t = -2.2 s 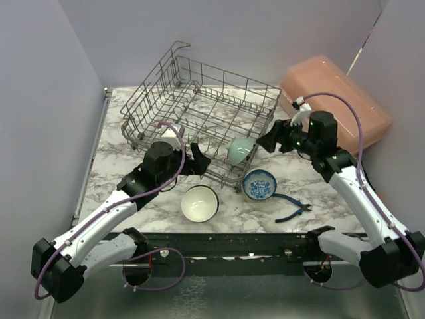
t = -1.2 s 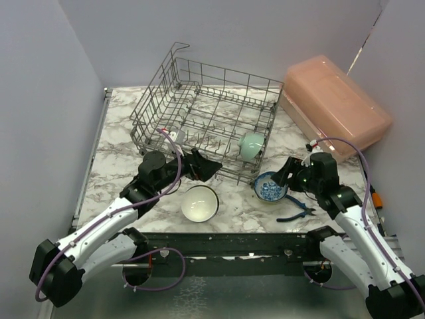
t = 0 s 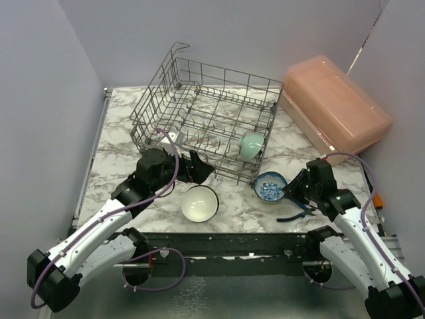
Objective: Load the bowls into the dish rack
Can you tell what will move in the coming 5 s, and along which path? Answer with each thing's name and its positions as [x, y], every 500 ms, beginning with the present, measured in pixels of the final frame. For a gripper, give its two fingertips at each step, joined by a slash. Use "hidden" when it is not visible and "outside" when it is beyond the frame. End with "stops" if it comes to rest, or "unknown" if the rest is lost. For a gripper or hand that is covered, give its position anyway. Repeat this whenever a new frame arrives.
blue floral bowl: [270, 187] [270, 187] [270, 189] [268, 189] [262, 193] [262, 193] [263, 193] [263, 194] [263, 189] [267, 184] [267, 180]
robot's left gripper: [195, 163]/[214, 168] [197, 161]/[215, 166] [197, 161]/[215, 166] [204, 163]/[221, 170] [227, 176]/[243, 186] [236, 186]/[253, 194] [242, 188]/[255, 192] [249, 189]/[249, 189] [250, 182]/[250, 182] [248, 172]/[259, 176] [245, 169]/[266, 177]
robot's right gripper: [283, 189]/[286, 192] [284, 192]/[286, 193] [276, 190]/[286, 195] [275, 193]/[283, 197] [277, 193]/[278, 194] [277, 193]/[278, 193] [278, 192]/[278, 192] [274, 184]/[282, 186] [271, 183]/[280, 186] [276, 185]/[276, 185] [275, 180]/[275, 180]

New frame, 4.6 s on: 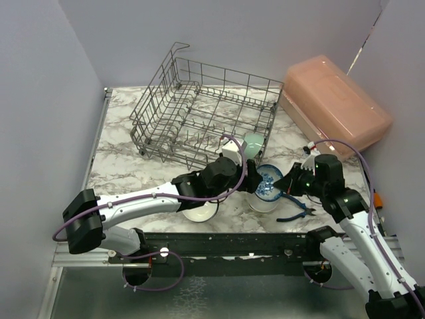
blue floral bowl: [268, 183] [266, 179] [265, 175] [263, 170] [259, 169] [257, 168] [256, 169] [254, 166] [246, 147] hidden hidden
robot's left gripper: [245, 172]/[262, 178] [245, 166]/[265, 174] [240, 161]/[254, 166] [238, 164]/[249, 169] [246, 172]/[257, 177] [248, 173]/[257, 177] [248, 174]/[257, 177] [246, 172]/[255, 175] [236, 156]/[246, 159] [232, 132]/[244, 137] [222, 125]/[237, 131]
robot's right gripper: [275, 183]/[276, 183] [274, 179]/[274, 179] [272, 172]/[272, 172] [265, 162]/[265, 162] [261, 163]/[261, 163] [260, 164]/[260, 163] [259, 164]/[261, 163] [255, 166]/[264, 161] [258, 165]/[270, 158] [260, 165]/[273, 159] [260, 165]/[274, 159]

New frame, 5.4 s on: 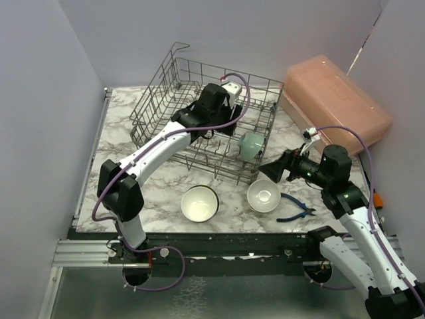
robot's left gripper: [220, 119]/[235, 126] [219, 125]/[232, 132] [218, 128]/[232, 135] [220, 131]/[234, 138] [220, 136]/[234, 143] [220, 137]/[233, 144] [219, 137]/[233, 144] [219, 137]/[232, 144] [219, 138]/[235, 147] [218, 134]/[238, 144] [218, 121]/[240, 131]

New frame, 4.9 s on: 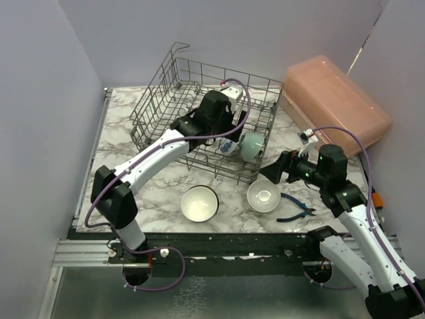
orange bowl with white inside: [264, 196] [264, 196] [264, 196] [264, 196] [264, 194] [263, 191] [261, 188] [260, 185] [261, 178] [260, 175] [260, 173]
robot's left gripper: [219, 121]/[241, 131] [210, 138]/[231, 149] [211, 150]/[228, 160] [213, 152]/[228, 162] [213, 153]/[227, 163] [213, 156]/[228, 164] [219, 164]/[232, 168] [232, 172]/[244, 177] [238, 172]/[248, 176] [247, 178]/[257, 180] [251, 181]/[261, 183]
robot's right gripper: [261, 169]/[276, 165] [264, 176]/[280, 177] [270, 182]/[286, 189] [270, 190]/[283, 198] [277, 196]/[277, 196] [275, 192]/[275, 192] [268, 188]/[268, 188] [269, 179]/[269, 179] [270, 171]/[270, 171] [270, 167]/[270, 167] [269, 165]/[269, 165]

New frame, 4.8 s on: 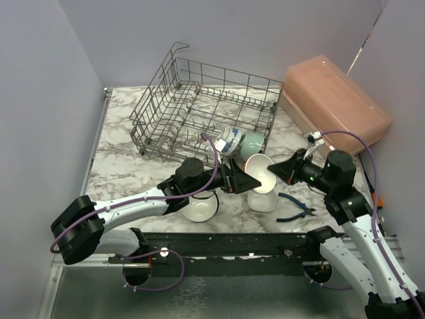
mint green bowl: [251, 146] [251, 146] [251, 146] [251, 146] [251, 146] [251, 146] [251, 146] [257, 145] [261, 144] stops
orange bowl with white inside: [260, 173] [260, 173] [255, 167] [246, 157] [235, 149] [220, 144] [217, 146] [217, 143] [217, 134] [211, 126] [200, 131]
robot's left gripper: [251, 181]/[261, 183] [253, 180]/[260, 181] [253, 181]/[261, 182] [248, 174]/[255, 175] [227, 151]/[234, 151] [214, 152]/[223, 153] [211, 154]/[221, 155] [211, 154]/[221, 155] [211, 142]/[222, 144] [203, 129]/[218, 132] [191, 135]/[206, 137]
robot's right gripper: [269, 166]/[269, 166] [269, 165]/[269, 165] [265, 166]/[270, 164] [260, 166]/[274, 162] [266, 160]/[283, 161] [257, 165]/[275, 167] [258, 164]/[270, 165] [270, 160]/[272, 160] [272, 161]/[280, 162] [259, 155]/[273, 150] [229, 158]/[239, 150]

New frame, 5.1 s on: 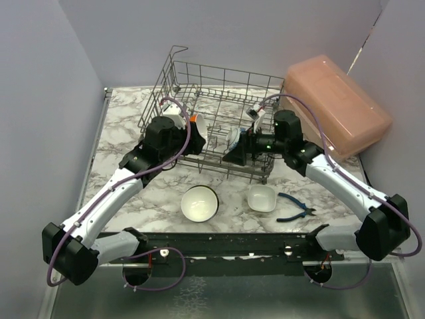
mint green bowl: [261, 144] hidden hidden [259, 154] stops
orange bowl with white inside: [197, 132] [190, 134] [190, 133] [197, 129] [207, 125] [212, 126] [215, 130] [218, 134] [219, 139] [221, 141] [221, 142]
robot's left gripper: [189, 138]/[204, 140] [182, 141]/[198, 142] [182, 141]/[198, 143] [190, 133]/[205, 137] [198, 127]/[213, 132] [202, 128]/[215, 134] [203, 130]/[216, 138] [204, 135]/[217, 143] [204, 136]/[217, 144] stops
robot's right gripper: [223, 159]/[232, 150] [208, 163]/[211, 159] [207, 168]/[208, 167] [209, 177]/[219, 167] [226, 163]/[236, 156] [250, 154]/[259, 149] [254, 156]/[263, 151] [255, 158]/[265, 154] [256, 160]/[267, 156] stops

